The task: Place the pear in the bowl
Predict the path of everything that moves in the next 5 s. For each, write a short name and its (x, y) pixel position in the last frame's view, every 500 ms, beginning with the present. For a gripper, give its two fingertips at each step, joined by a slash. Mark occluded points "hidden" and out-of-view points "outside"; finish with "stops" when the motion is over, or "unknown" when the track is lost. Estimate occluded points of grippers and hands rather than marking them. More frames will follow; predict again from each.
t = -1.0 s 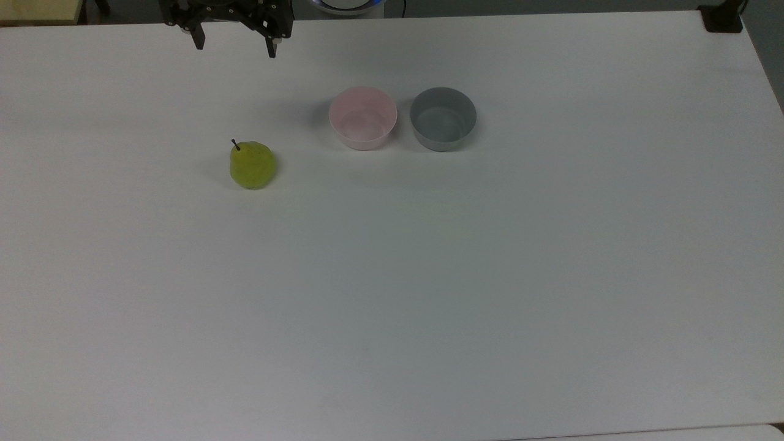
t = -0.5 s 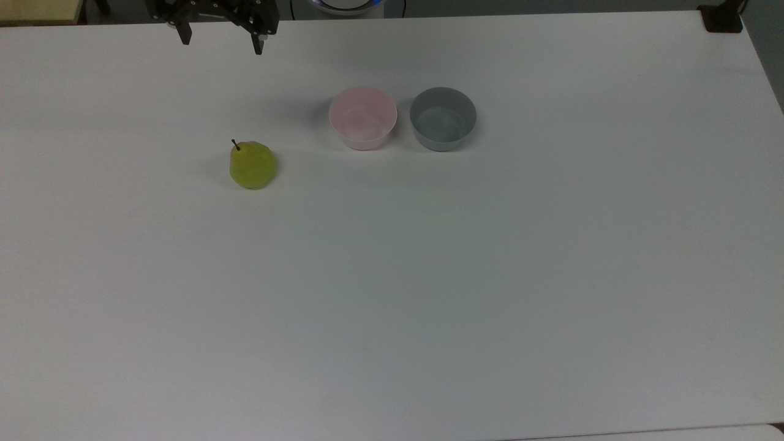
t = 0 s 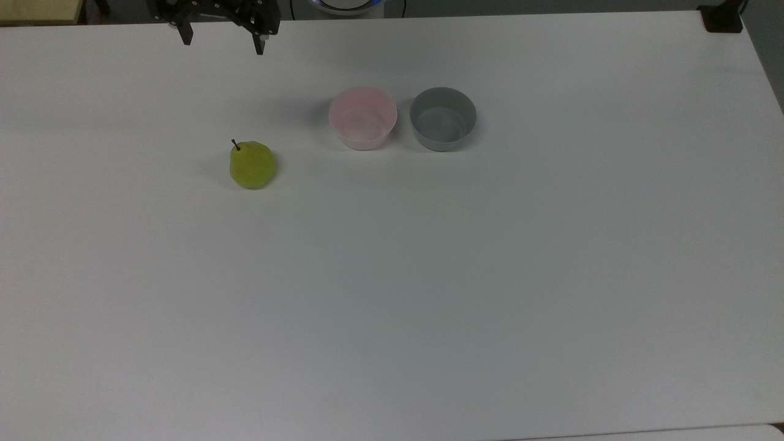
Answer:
green pear: (252, 165) (252, 165) (252, 165) (251, 165) (245, 162) (235, 148) (221, 77) (327, 70) (355, 80) (364, 112) (370, 121)
gripper: (194, 42)/(258, 50) (194, 54)/(259, 59) (206, 116)/(265, 115) (216, 156)/(270, 152) (222, 167)/(268, 162) (212, 150)/(259, 147) (197, 79)/(250, 77) (305, 71)/(356, 63) (333, 85)/(378, 74) (347, 122)/(387, 110) (351, 132)/(396, 118)

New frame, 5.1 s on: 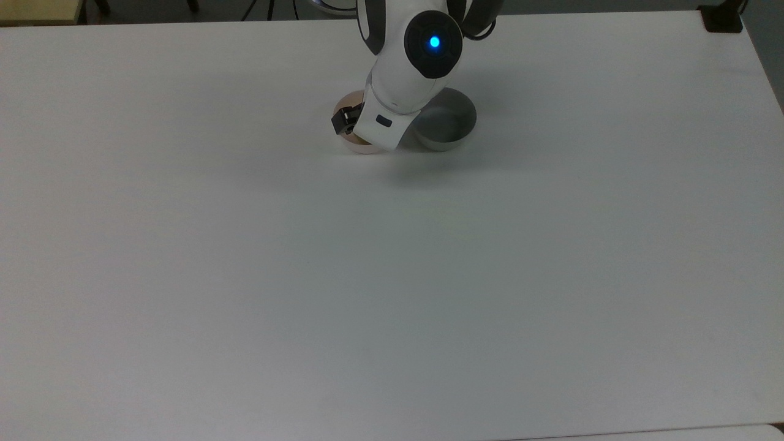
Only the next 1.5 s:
gripper: (351, 132)/(396, 118) (321, 85)/(377, 75) (250, 60)/(311, 61) (217, 54)/(279, 59)

